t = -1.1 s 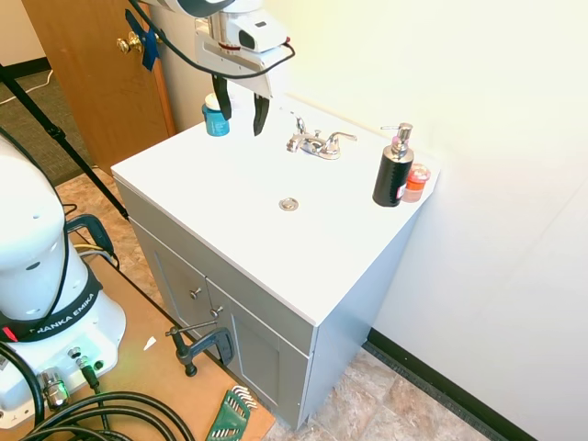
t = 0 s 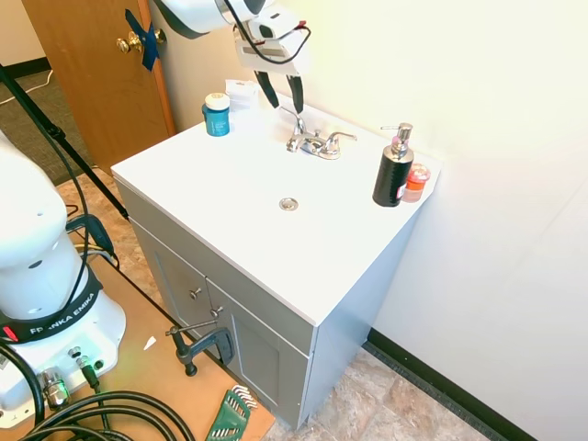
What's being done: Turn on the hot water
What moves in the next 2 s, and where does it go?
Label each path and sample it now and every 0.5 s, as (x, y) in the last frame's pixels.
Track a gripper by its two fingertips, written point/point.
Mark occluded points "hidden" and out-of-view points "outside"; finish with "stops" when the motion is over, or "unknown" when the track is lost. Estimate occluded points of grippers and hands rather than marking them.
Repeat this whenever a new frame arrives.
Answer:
robot gripper: (277, 107)/(300, 113) (286, 107)/(308, 112) (288, 117)/(309, 123) (288, 128)/(308, 136) (288, 138)/(308, 147)

